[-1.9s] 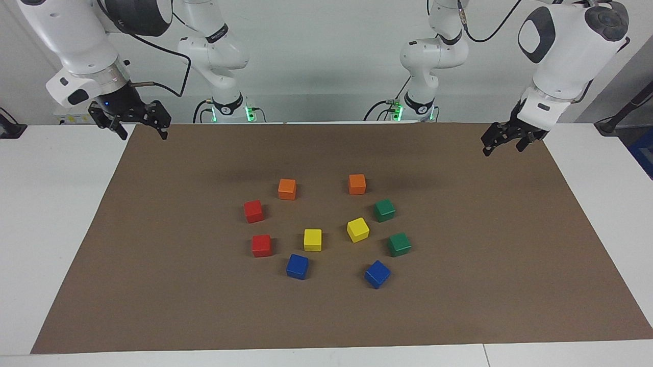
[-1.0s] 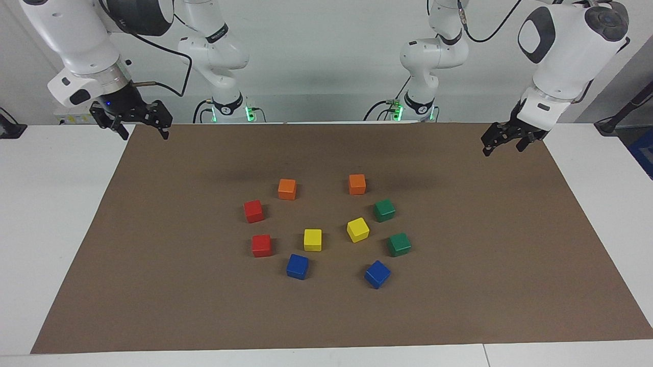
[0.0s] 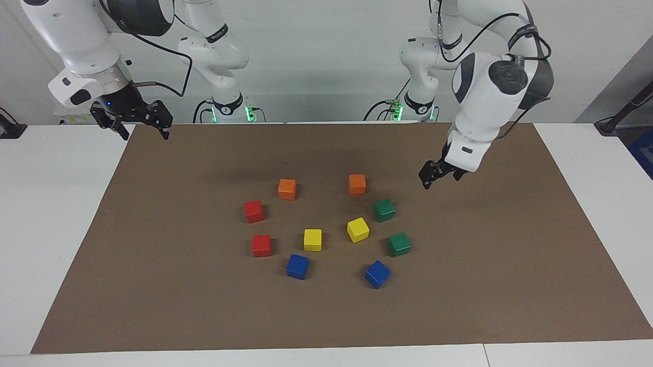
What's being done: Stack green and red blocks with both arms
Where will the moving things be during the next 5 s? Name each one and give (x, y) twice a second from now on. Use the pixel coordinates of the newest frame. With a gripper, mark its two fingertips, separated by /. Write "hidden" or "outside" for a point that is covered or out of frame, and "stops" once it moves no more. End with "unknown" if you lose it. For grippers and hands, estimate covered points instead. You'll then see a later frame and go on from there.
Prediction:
green block: (385, 210) (385, 210) (385, 210) (385, 210) (385, 210) (385, 210) (385, 210) (403, 209) (452, 205) (496, 203) (495, 206)
robot's left gripper: (414, 195)/(441, 186) (396, 207)/(421, 197) (381, 212)/(404, 201) (376, 214)/(399, 203) (375, 212)/(399, 203) (374, 214)/(398, 205) (373, 214)/(396, 205) (377, 213)/(391, 208) (451, 203)/(465, 199) (487, 200)/(502, 198) (484, 208)/(499, 206)
robot's right gripper: (128, 137)/(165, 137) (131, 141)/(168, 140) (168, 166)/(203, 165) (199, 194)/(232, 190) (223, 206)/(254, 201) (232, 209)/(261, 203) (231, 203)/(260, 198) (232, 203)/(261, 198) (234, 209)/(263, 203) (239, 212)/(267, 207) (240, 214)/(267, 208)

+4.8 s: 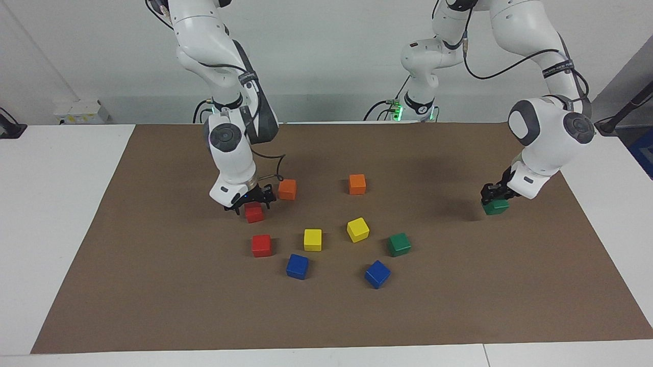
green block: (496, 205) (492, 209) (489, 214) (486, 216) stops
red block: (253, 211) (253, 211) (253, 211) (237, 214) (184, 217) (169, 220) (176, 223) (179, 225) stops
robot's left gripper: (485, 205)/(500, 204) (480, 212)/(495, 211) (478, 214)/(493, 212) (477, 215)/(491, 213) (476, 215)/(490, 213) (476, 215)/(490, 213) (476, 215)/(490, 213) (477, 215)/(491, 212) (472, 214)/(496, 211) (477, 219)/(503, 214) (445, 227)/(469, 218)
robot's right gripper: (240, 214)/(267, 208) (240, 214)/(267, 208) (246, 216)/(264, 213) (234, 218)/(251, 216) (159, 219)/(176, 220) (165, 223)/(182, 224) (169, 225)/(187, 224) (172, 227)/(189, 225) stops

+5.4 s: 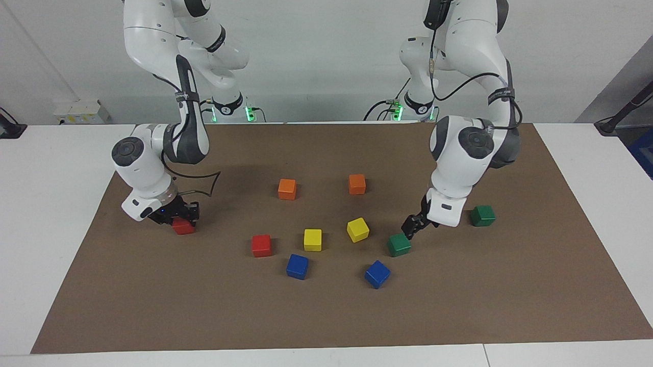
green block: (399, 245) (399, 245) (399, 245) (399, 245) (401, 243) (405, 241) (457, 222) (493, 205) stops
red block: (261, 246) (261, 246) (261, 246) (261, 246) (261, 246) (261, 246) (261, 246) (261, 246) (261, 246) (258, 245) (231, 238)
robot's left gripper: (411, 237)/(435, 226) (396, 246)/(420, 233) (396, 251)/(421, 240) (387, 250)/(412, 239) (386, 251)/(410, 240) (396, 244)/(410, 238) (450, 223)/(465, 217) (481, 205)/(497, 202) stops
robot's right gripper: (176, 227)/(193, 225) (172, 226)/(195, 224) (162, 229)/(192, 225) (189, 222)/(222, 218) (228, 210)/(263, 206) (234, 230)/(267, 225) (245, 241)/(277, 236) (242, 248)/(272, 244) (245, 248)/(274, 244) (253, 248)/(270, 246) (224, 241)/(242, 240)

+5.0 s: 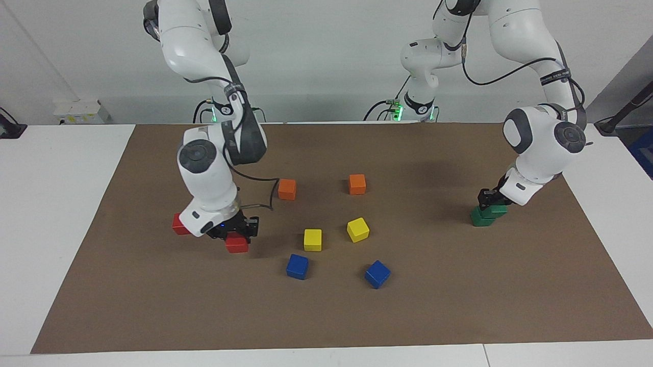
red block: (237, 241) (178, 217) stops
robot's left gripper: (484, 208)/(499, 207) (483, 208)/(499, 207) (483, 209)/(499, 208) (483, 209)/(498, 208) (482, 209)/(497, 208) (482, 210)/(497, 209) (479, 209)/(506, 207) (496, 184)/(526, 182) (502, 145)/(533, 143) stops
robot's right gripper: (230, 243)/(249, 242) (171, 218)/(191, 218) stops

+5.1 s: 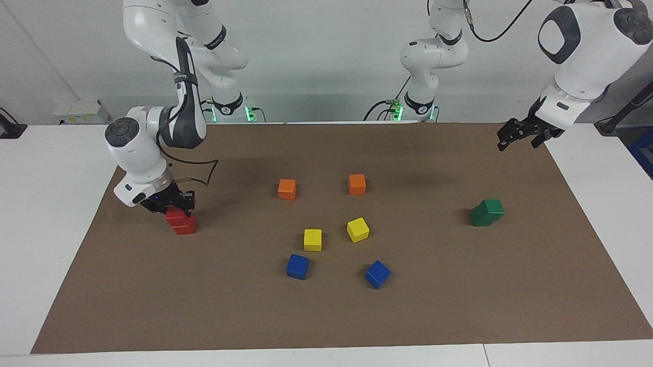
robot's left gripper: (504, 148)/(535, 145) (501, 149)/(532, 146) (501, 149)/(532, 146) (487, 151)/(520, 149) stops
robot's right gripper: (171, 217)/(188, 215) (170, 217)/(189, 215) (164, 216)/(192, 214) (155, 210)/(188, 209) (147, 169)/(183, 168) (146, 159)/(183, 158) (144, 154)/(180, 153) (134, 145)/(173, 145) (127, 143)/(165, 143) (128, 142)/(165, 142) (131, 138)/(168, 138)

